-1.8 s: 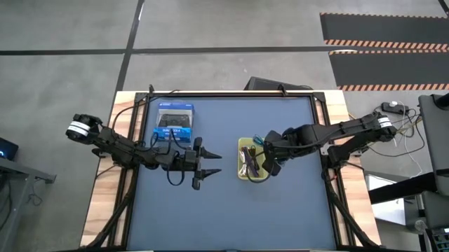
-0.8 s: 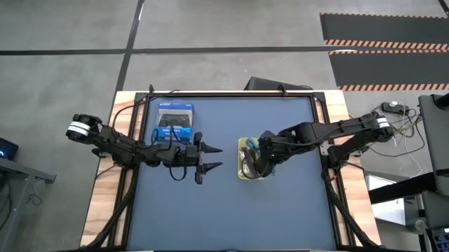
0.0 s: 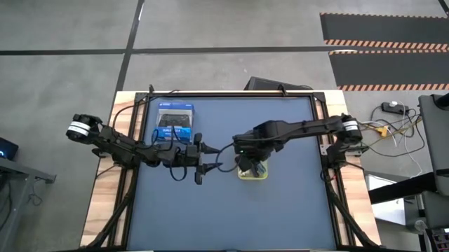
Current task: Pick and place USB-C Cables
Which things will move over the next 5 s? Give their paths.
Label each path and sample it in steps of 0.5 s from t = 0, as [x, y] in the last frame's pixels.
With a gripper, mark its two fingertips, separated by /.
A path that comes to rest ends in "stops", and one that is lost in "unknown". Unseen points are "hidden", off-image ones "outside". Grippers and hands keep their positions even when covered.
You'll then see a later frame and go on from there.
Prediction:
robot's right gripper: [255, 161]/[256, 160] [252, 156]/[253, 156] [252, 152]/[253, 151] [252, 151]/[254, 151] [252, 152]/[253, 152] [253, 153]/[255, 153] [252, 154]/[254, 153] [253, 156]/[254, 156] [252, 154]/[253, 154] [252, 154]/[253, 153] [248, 152]/[250, 152]

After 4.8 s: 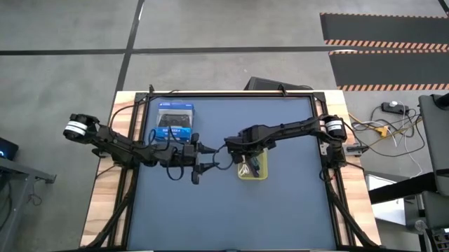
robot's left gripper: [219, 152]/[219, 163] [219, 152]/[219, 163] [218, 153]/[218, 163] [215, 154]/[215, 164] [215, 154]/[215, 164] [215, 154]/[215, 164] [215, 154]/[215, 164] [215, 155]/[214, 165] [215, 155]/[214, 165] [199, 149]/[199, 159] [178, 150]/[178, 152]
robot's right gripper: [251, 152]/[252, 152] [247, 153]/[251, 151] [248, 148]/[254, 144] [236, 128]/[236, 128] [240, 130]/[240, 130] [241, 136]/[241, 136] [243, 142]/[243, 142] [245, 149]/[245, 149] [246, 149]/[246, 149] [251, 149]/[251, 149] [259, 149]/[259, 149]

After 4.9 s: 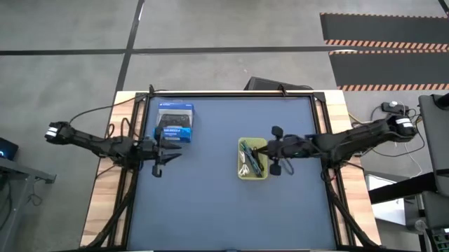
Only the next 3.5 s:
robot's right gripper: [256, 151]/[256, 151] [273, 146]/[273, 146] [287, 139]/[287, 139] [285, 148]/[285, 148] stops

